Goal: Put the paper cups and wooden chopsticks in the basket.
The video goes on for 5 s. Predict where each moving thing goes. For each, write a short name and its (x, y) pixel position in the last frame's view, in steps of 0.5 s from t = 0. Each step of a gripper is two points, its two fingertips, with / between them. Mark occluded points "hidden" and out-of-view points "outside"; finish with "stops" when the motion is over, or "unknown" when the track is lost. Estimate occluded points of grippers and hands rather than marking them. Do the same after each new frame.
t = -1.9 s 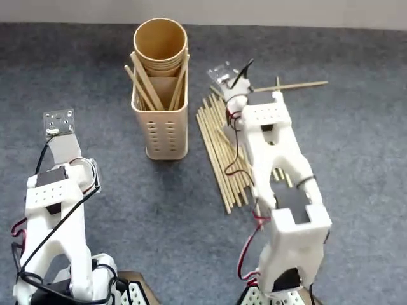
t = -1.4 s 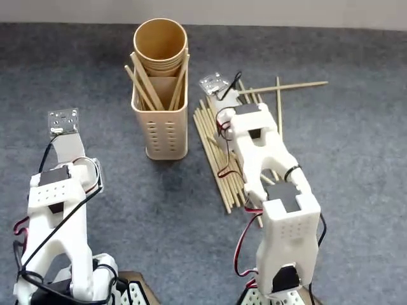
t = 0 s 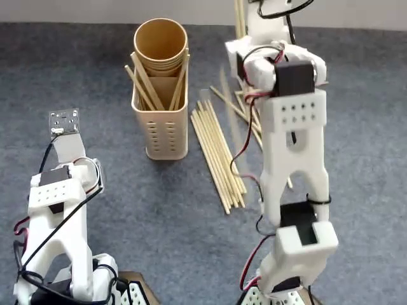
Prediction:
wooden chopstick: (244, 38) (192, 16) (234, 73) (206, 95) (151, 38) (156, 50) (150, 74) (144, 99) stops
wooden chopstick: (247, 37) (195, 15) (238, 70) (212, 90) (155, 36) (158, 48) (152, 73) (147, 98) stops
wooden chopstick: (227, 146) (227, 146) (227, 146) (227, 146) (227, 146) (227, 146) (227, 146) (227, 146) (223, 150) (228, 149) (228, 110)
wooden chopstick: (218, 158) (218, 158) (218, 158) (218, 158) (218, 158) (218, 158) (218, 158) (218, 158) (218, 158) (226, 155) (230, 121)
wooden chopstick: (233, 121) (196, 164) stops
wooden chopstick: (224, 140) (218, 149) (218, 149) (218, 149) (218, 149) (218, 149) (218, 149) (218, 149) (217, 149) (223, 147) (224, 106)
left gripper: (84, 179)/(92, 179) (86, 180)/(93, 180) (88, 182)/(95, 182) (92, 184)/(99, 184) (93, 185)/(100, 185) stops
right gripper: (243, 41)/(251, 40) (189, 14)/(197, 10) (233, 107)/(245, 98) (205, 123)/(216, 116) (145, 43)/(157, 37) (148, 54)/(158, 51) (191, 96)/(206, 91) (234, 139)/(253, 132) (215, 159)/(231, 153) (225, 156)/(236, 152) (230, 118)/(237, 116)

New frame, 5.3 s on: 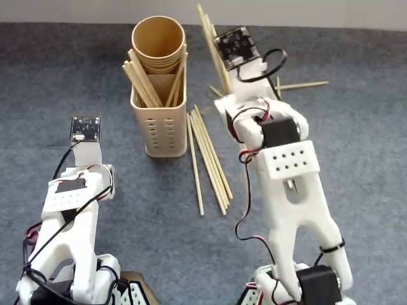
wooden chopstick: (142, 97) (142, 97) (142, 97) (142, 97) (143, 96) (143, 95) (143, 93) (149, 91) (144, 90) stops
wooden chopstick: (224, 73) (192, 43) (160, 31) (165, 47) (173, 64) (178, 79) (179, 85) (183, 85) (172, 84) stops
wooden chopstick: (228, 89) (216, 152) (211, 177) (211, 177) (211, 177) (211, 177) (211, 177) (211, 177) (216, 179) (211, 179) (209, 180)
wooden chopstick: (219, 67) (193, 137) (182, 165) stops
right gripper: (226, 86)/(234, 83) (186, 46)/(195, 43) (152, 33)/(163, 29) (154, 50)/(172, 45) (171, 87)/(191, 81) (191, 137)/(210, 129) (198, 166)/(215, 158) (208, 170)/(223, 163) (217, 173)/(231, 165) (212, 175)/(226, 168) (218, 171)/(228, 165)

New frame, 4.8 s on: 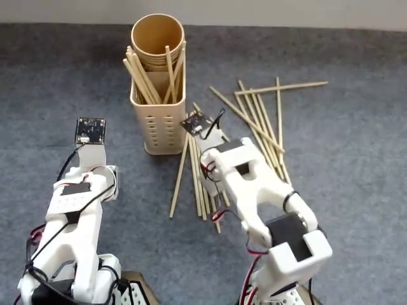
wooden chopstick: (216, 155) (229, 150) (197, 70) (160, 52) (148, 99) (148, 111) stops
wooden chopstick: (247, 119) (247, 119) (247, 119) (247, 119) (247, 119) (247, 119) (247, 120) (244, 122) (240, 124) (247, 93) (194, 51)
right gripper: (210, 177)/(223, 170) (230, 161)/(237, 158) (194, 85)/(201, 79) (158, 64)/(166, 60) (178, 67)/(193, 63) (211, 114)/(226, 109) (236, 159)/(251, 153) (236, 154)/(249, 148) (236, 148)/(247, 143) (246, 111)/(255, 107) (191, 64)/(202, 59)

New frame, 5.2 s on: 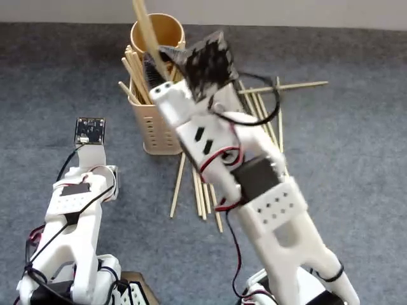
wooden chopstick: (153, 44) (134, 24) (139, 77) (142, 96) stops
wooden chopstick: (210, 180) (210, 180) (210, 180) (210, 180) (210, 180) (211, 179) (217, 177) (206, 88) (186, 58) (164, 80) (142, 102)
right gripper: (147, 55)/(160, 50) (126, 25)/(138, 20) (145, 39)/(164, 35) (173, 68)/(193, 63) (199, 161)/(216, 152) (206, 180)/(220, 173) (215, 177)/(222, 173) (202, 96)/(210, 90) (194, 61)/(204, 53) (192, 68)/(206, 62) (190, 76)/(207, 70)

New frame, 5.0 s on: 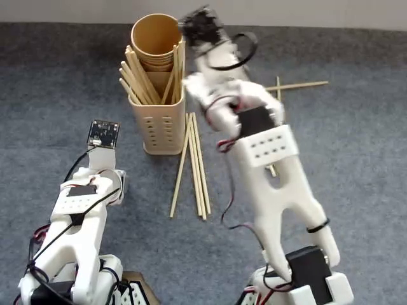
wooden chopstick: (258, 127) (258, 127) (258, 127) (255, 127) (263, 125) (247, 46) (171, 31) (149, 47) (148, 83) stops
wooden chopstick: (267, 133) (267, 133) (267, 133) (263, 133) (268, 128) (250, 50) (174, 34) (153, 41) hidden (176, 109) (176, 109)
wooden chopstick: (281, 88) (281, 88) (281, 88) (278, 86) (275, 85) (279, 68) (268, 81) stops
right gripper: (190, 76)/(207, 70) (247, 137)/(265, 132) (267, 159)/(286, 155) (258, 152)/(273, 149) (266, 140)/(275, 137) (246, 62)/(255, 59) (165, 37)/(176, 33) (146, 46)/(159, 42) (168, 66)/(188, 60) (240, 114)/(259, 108) (263, 135)/(281, 131)

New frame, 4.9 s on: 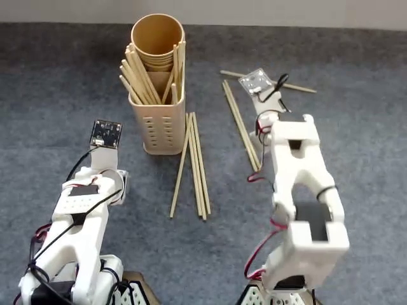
beige plastic basket: (160, 102) (160, 102) (160, 102) (160, 102) (160, 102) (160, 102) (163, 102) (172, 101) (161, 102) stops
stack of brown paper cups: (158, 45) (158, 45) (158, 45) (158, 45) (158, 45) (158, 45) (163, 45) (178, 45) (161, 45) (156, 45) (156, 45)
wooden chopstick: (144, 90) (144, 90) (144, 90) (144, 90) (144, 90) (144, 90) (148, 90) (159, 89) (146, 90) (142, 90) (142, 90)
wooden chopstick: (148, 89) (148, 89) (148, 89) (148, 89) (148, 89) (148, 89) (152, 89) (163, 88) (150, 89) (146, 89) (146, 89)
wooden chopstick: (144, 105) (144, 105) (144, 105) (144, 105) (144, 105) (144, 105) (147, 105) (158, 100) (147, 101) (143, 102) (143, 102)
wooden chopstick: (142, 96) (142, 96) (142, 96) (142, 96) (142, 96) (142, 96) (147, 96) (159, 94) (146, 96) (142, 96) (142, 96)
wooden chopstick: (142, 100) (142, 100) (142, 100) (142, 100) (142, 100) (142, 100) (146, 100) (158, 98) (146, 99) (142, 100) (142, 100)
wooden chopstick: (148, 83) (148, 83) (148, 83) (148, 83) (148, 83) (148, 83) (152, 83) (163, 83) (151, 84) (147, 85) (147, 85)
wooden chopstick: (274, 140) (272, 140) (252, 113) (219, 70) (183, 40) (143, 33) (147, 41) (170, 75) (164, 84) stops
wooden chopstick: (275, 118) (273, 119) (250, 94) (216, 52) (180, 25) (139, 21) (143, 28) (174, 71) (177, 80) stops
right gripper: (262, 135)/(281, 130) (265, 139)/(279, 135) (247, 115)/(256, 110) (212, 75)/(225, 68) (174, 46)/(189, 38) (133, 33)/(147, 28) (140, 44)/(152, 39) (158, 59)/(176, 53) (170, 84)/(190, 76) (178, 121)/(197, 112) (186, 160)/(203, 151)

